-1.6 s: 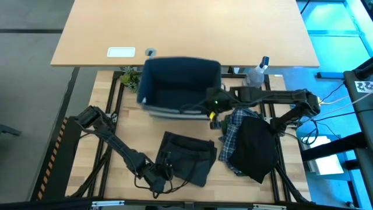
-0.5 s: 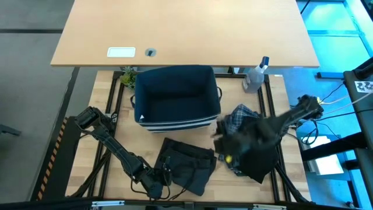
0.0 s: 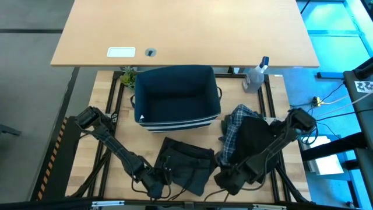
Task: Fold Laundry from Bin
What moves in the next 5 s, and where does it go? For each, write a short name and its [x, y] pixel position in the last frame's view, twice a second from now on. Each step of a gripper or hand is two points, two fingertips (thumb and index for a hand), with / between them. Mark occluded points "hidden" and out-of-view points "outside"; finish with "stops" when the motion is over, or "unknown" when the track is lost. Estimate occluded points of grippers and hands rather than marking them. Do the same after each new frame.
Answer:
folded dark gray shorts: [185, 166] [184, 165] [182, 164] [181, 163] [181, 163] [179, 150] [175, 117] [174, 85] [174, 77] [175, 81] [177, 82]
robot's left gripper: [172, 177]/[172, 177] [172, 177]/[172, 178] [172, 177]/[171, 177] [172, 177]/[172, 177] [169, 180]/[169, 180] [164, 166]/[164, 166] [156, 129]/[156, 130] [150, 84]/[150, 85] [157, 74]/[157, 75] [162, 81]/[162, 81] [158, 76]/[158, 76]
robot's right gripper: [213, 176]/[209, 165] [213, 173]/[206, 162] [209, 164]/[202, 156] [201, 158]/[195, 152] [195, 156]/[195, 156] [194, 144]/[194, 143] [193, 103]/[193, 102] [190, 67]/[190, 65] [191, 65]/[191, 63] [190, 67]/[190, 66] [191, 76]/[191, 75]

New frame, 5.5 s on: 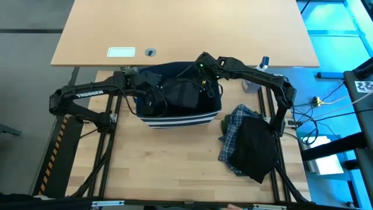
folded dark gray shorts: [178, 94] [181, 103] [186, 104] stops
folded black garment: [254, 149] [254, 149] [254, 149] [254, 149] [254, 149] [254, 149] [254, 149] [254, 150] [248, 153] [227, 164] [208, 169]
blue plaid shorts: [244, 140] [244, 140] [244, 140] [244, 140] [244, 140] [244, 140] [244, 140] [243, 140] [239, 143] [224, 151] [210, 156]
folded dark green garment: [248, 144] [248, 144] [248, 144] [248, 144] [248, 144] [248, 144] [248, 144] [247, 144] [244, 147] [230, 156] [214, 163]
robot's left gripper: [164, 96]/[164, 97] [165, 98]/[164, 103] [166, 88]/[165, 95] [166, 94]/[165, 101] [169, 116]/[167, 123] [168, 120]/[167, 127] [167, 126]/[165, 132] [165, 134]/[162, 140] [165, 143]/[162, 148] [164, 145]/[161, 151] [164, 146]/[161, 152]
robot's right gripper: [195, 82]/[195, 81] [200, 91]/[196, 84] [203, 89]/[198, 80] [220, 94]/[220, 81] [229, 129]/[228, 117] [238, 142]/[243, 133] [244, 148]/[251, 140] [246, 153]/[253, 146] [242, 157]/[249, 149] [220, 169]/[225, 162] [195, 171]/[199, 163]

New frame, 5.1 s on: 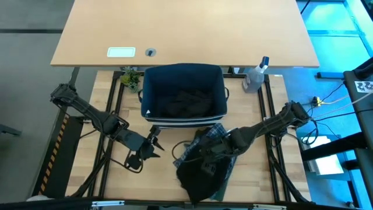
folded black garment: [203, 170] [203, 170] [202, 170] [188, 173] [186, 174] [186, 174] [187, 174] [187, 173] [186, 164] stops
blue plaid shorts: [206, 158] [206, 159] [205, 160] [194, 165] stops
folded dark green garment: [210, 165] [210, 165] [210, 166] [198, 170] stops
human hand: outside outside outside outside outside [34, 80]/[33, 87] [48, 45]/[47, 51] [60, 6]/[61, 12] outside outside outside
robot's left gripper: [164, 150]/[160, 155] [167, 161]/[163, 166] [170, 164]/[166, 169] [167, 167]/[164, 173] [168, 167]/[164, 173] [171, 180]/[170, 183] [172, 188]/[172, 188] [176, 181]/[175, 181] [170, 156]/[170, 156] [165, 146]/[165, 146] [165, 167]/[164, 168]
robot's right gripper: [199, 165]/[203, 156] [224, 144]/[225, 143] [231, 156]/[231, 156] [206, 167]/[206, 167] [222, 152]/[222, 152] [198, 153]/[198, 153] [199, 152]/[199, 151] [207, 152]/[207, 152] [208, 169]/[208, 169] [214, 167]/[214, 167] [203, 155]/[203, 154]

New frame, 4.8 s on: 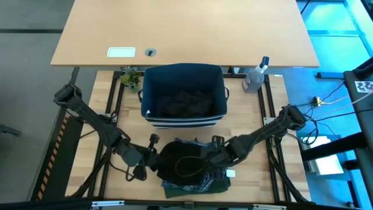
human hand: outside outside outside outside [292, 4]/[297, 6] [333, 5]/[339, 12] outside outside outside outside outside
robot's left gripper: [165, 158]/[165, 159] [167, 173]/[164, 178] [173, 174]/[167, 185] [171, 172]/[166, 184] [173, 161]/[172, 172] [174, 157]/[173, 168] [174, 158]/[173, 166] [175, 162]/[174, 163] [176, 161]/[176, 162] [177, 158]/[177, 159] [176, 153]/[176, 155]
robot's right gripper: [210, 160]/[210, 160] [203, 151]/[203, 151] [192, 148]/[192, 148] [183, 149]/[183, 149] [181, 155]/[181, 155] [181, 158]/[181, 158] [181, 160]/[181, 160] [187, 149]/[187, 148] [190, 172]/[190, 169] [191, 184]/[188, 166] [191, 178]/[190, 162]

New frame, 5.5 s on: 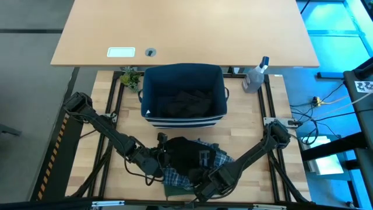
folded black garment: [188, 157] [183, 147] [177, 136] [175, 114] [177, 95] [178, 96] [180, 96] [185, 98] [186, 100] stops
robot's left gripper: [176, 153]/[175, 154] [172, 151]/[171, 153] [162, 149]/[161, 151] [158, 113]/[158, 114] [159, 81]/[158, 82] [165, 75]/[164, 76] [167, 72]/[167, 73] [173, 79]/[173, 80] [173, 91]/[173, 92] [172, 95]/[168, 101] [174, 95]/[170, 104]
robot's right gripper: [192, 173]/[193, 161] [194, 162]/[194, 161] [189, 149]/[189, 148] [187, 112]/[188, 111] [191, 83]/[191, 82] [192, 78]/[192, 76] [194, 76]/[194, 75] [199, 80]/[199, 79] [199, 89]/[199, 88] [204, 97]/[203, 89] [208, 106]/[205, 94]

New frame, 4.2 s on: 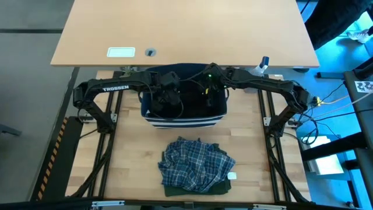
blue plaid shorts: [195, 165] [195, 165] [195, 165] [195, 165] [195, 165] [195, 164] [196, 163] [194, 158] [192, 154] stops
folded dark green garment: [196, 172] [196, 172] [196, 172] [196, 172] [196, 172] [196, 172] [196, 170] [195, 166] stops
robot's left gripper: [174, 94]/[172, 97] [173, 97]/[169, 104] [172, 105]/[167, 114] [174, 148]/[169, 155] [175, 171]/[171, 178] [174, 172]/[169, 178] [174, 164]/[168, 172] [177, 156]/[171, 166] [180, 156]/[176, 161] [179, 158]/[179, 158] [178, 156]/[178, 157]
robot's right gripper: [200, 91]/[200, 89] [207, 100]/[206, 89] [208, 112]/[204, 99] [214, 151]/[208, 138] [222, 180]/[214, 168] [219, 175]/[213, 164] [220, 173]/[213, 160] [217, 166]/[211, 152] [210, 157]/[207, 152] [207, 153]/[207, 153] [204, 151]/[203, 150]

